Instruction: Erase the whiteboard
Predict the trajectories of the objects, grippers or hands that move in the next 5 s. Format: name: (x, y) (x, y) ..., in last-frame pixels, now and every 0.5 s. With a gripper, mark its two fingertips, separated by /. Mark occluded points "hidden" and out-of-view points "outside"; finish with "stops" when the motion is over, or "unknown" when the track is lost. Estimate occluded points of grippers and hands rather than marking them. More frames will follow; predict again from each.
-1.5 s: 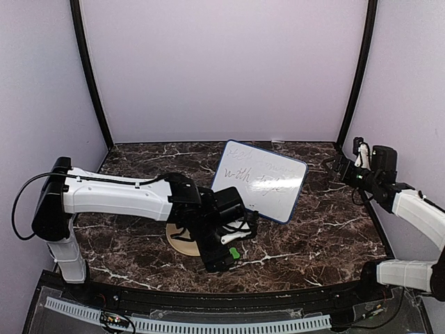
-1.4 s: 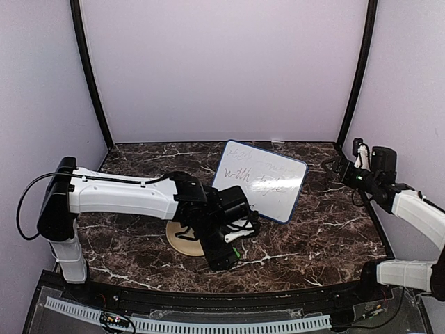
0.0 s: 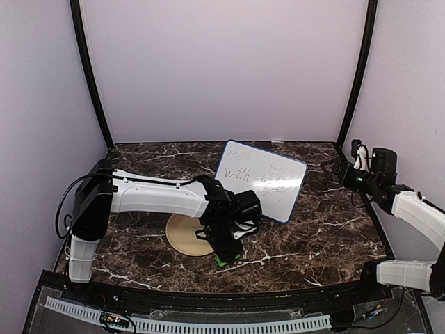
green eraser: (227, 257) (227, 257) (227, 256) (227, 256) (227, 256) (233, 249) (230, 209) (222, 169) (225, 153) (230, 151) (229, 150)
robot's left gripper: (223, 250)/(231, 261) (223, 254)/(230, 264) (223, 254)/(230, 264) (223, 252)/(231, 263) (224, 253)/(230, 262) (229, 248)/(235, 256) (224, 200)/(232, 205) (216, 169)/(224, 172) (219, 149)/(227, 152) (224, 148)/(231, 151) (225, 148)/(232, 151)
robot's right gripper: (322, 164)/(338, 173) (322, 165)/(337, 174) (322, 158)/(337, 168) (320, 158)/(335, 167) (320, 158)/(334, 167) (315, 163)/(325, 170) (303, 171)/(308, 175) (303, 171)/(305, 173) stops

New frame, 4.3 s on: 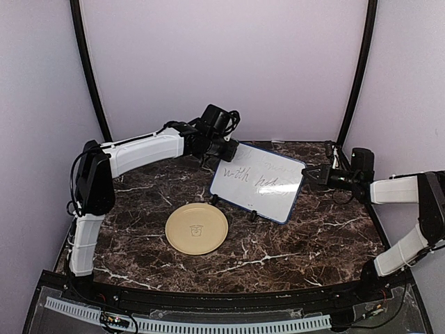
green eraser: (232, 151) (228, 151) (232, 149) (235, 155) (233, 152) (250, 162) (243, 158) (236, 154) (238, 159) (233, 155) (231, 154)
robot's left gripper: (226, 147)/(233, 150) (222, 150)/(229, 153) (229, 150)/(235, 153) (229, 154)/(236, 157) (229, 152)/(236, 155) (253, 167)/(259, 171) (233, 155)/(239, 157) (231, 154)/(238, 156) (233, 162)/(239, 166) (228, 150)/(235, 153) (225, 152)/(232, 155)
robot's right gripper: (303, 171)/(303, 172) (303, 173)/(303, 173) (303, 173)/(303, 173) (303, 173)/(303, 173) (303, 173)/(303, 173) (302, 173)/(303, 173) (302, 174)/(302, 174) (300, 175)/(300, 175) (297, 176)/(298, 177) (296, 182)/(301, 185) (284, 192)/(288, 194)

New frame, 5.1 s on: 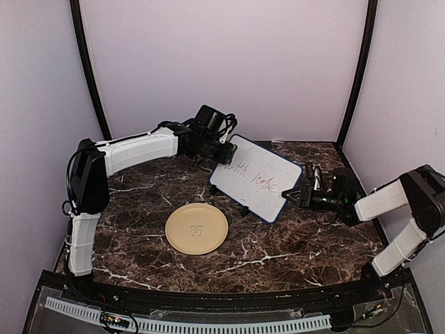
green eraser: (231, 154) (231, 154) (230, 154) (227, 153) (226, 150) (230, 152) (237, 160) (223, 154) (222, 151) (249, 163) (264, 169)
blue-framed whiteboard: (257, 179) (256, 179) (255, 178) (247, 183) stops
robot's left gripper: (225, 152)/(232, 155) (225, 152)/(232, 155) (224, 152)/(230, 155) (219, 150)/(226, 152) (220, 148)/(227, 151) (224, 150)/(231, 153) (234, 159)/(241, 162) (212, 152)/(219, 154) (219, 151)/(226, 153) (244, 162)/(251, 165) (259, 168)/(266, 171)
robot's right gripper: (283, 193)/(286, 195) (282, 192)/(282, 192) (280, 192)/(280, 192) (274, 196)/(275, 196) stops

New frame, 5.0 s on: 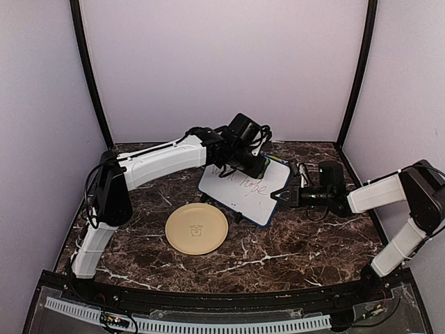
green eraser: (263, 168) (272, 173) (265, 172) (254, 164) (277, 180) (276, 178) (275, 177) (275, 176) (272, 172) (271, 170) (278, 175)
robot's left gripper: (258, 168)/(265, 171) (272, 174)/(279, 178) (243, 165)/(249, 168) (246, 162)/(253, 166) (272, 178)/(279, 183) (268, 175)/(275, 179) (267, 173)/(274, 177) (267, 173)/(274, 177) (263, 168)/(270, 171) (265, 168)/(272, 172) (273, 173)/(279, 178)

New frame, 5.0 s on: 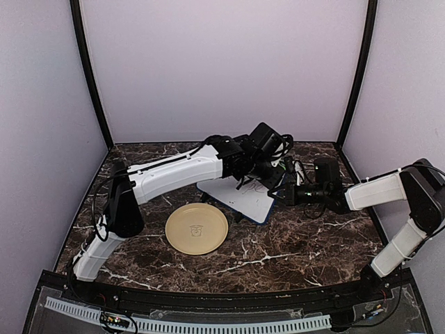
green eraser: (278, 175) (268, 174) (259, 167) (274, 172) (248, 163) (209, 156) (201, 157) (202, 162) (205, 169) (229, 168) (212, 161)
robot's left gripper: (274, 174)/(281, 179) (259, 172)/(266, 175) (256, 162)/(262, 165) (272, 172)/(278, 176) (244, 159)/(250, 162) (201, 158)/(207, 159) (197, 157)/(203, 159) (185, 144)/(192, 145) (199, 168)/(205, 170) (224, 166)/(229, 169) (208, 161)/(214, 163)

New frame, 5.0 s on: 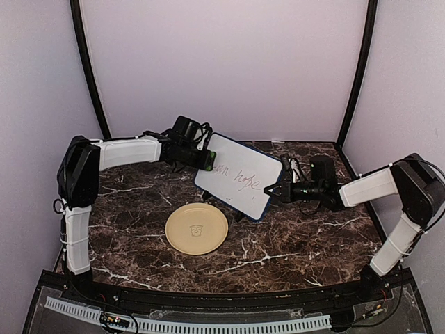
green eraser: (210, 161) (217, 165) (230, 170) (212, 167) (226, 168) (225, 168) (202, 162) (209, 165) (210, 165) (214, 164) (229, 161)
robot's left gripper: (206, 161)/(212, 162) (219, 166)/(224, 168) (223, 169)/(229, 171) (206, 167)/(212, 168) (225, 169)/(231, 171) (220, 167)/(226, 169) (199, 164)/(205, 165) (208, 167)/(214, 168) (205, 165)/(211, 167) (206, 166)/(212, 166) (233, 165)/(239, 167)

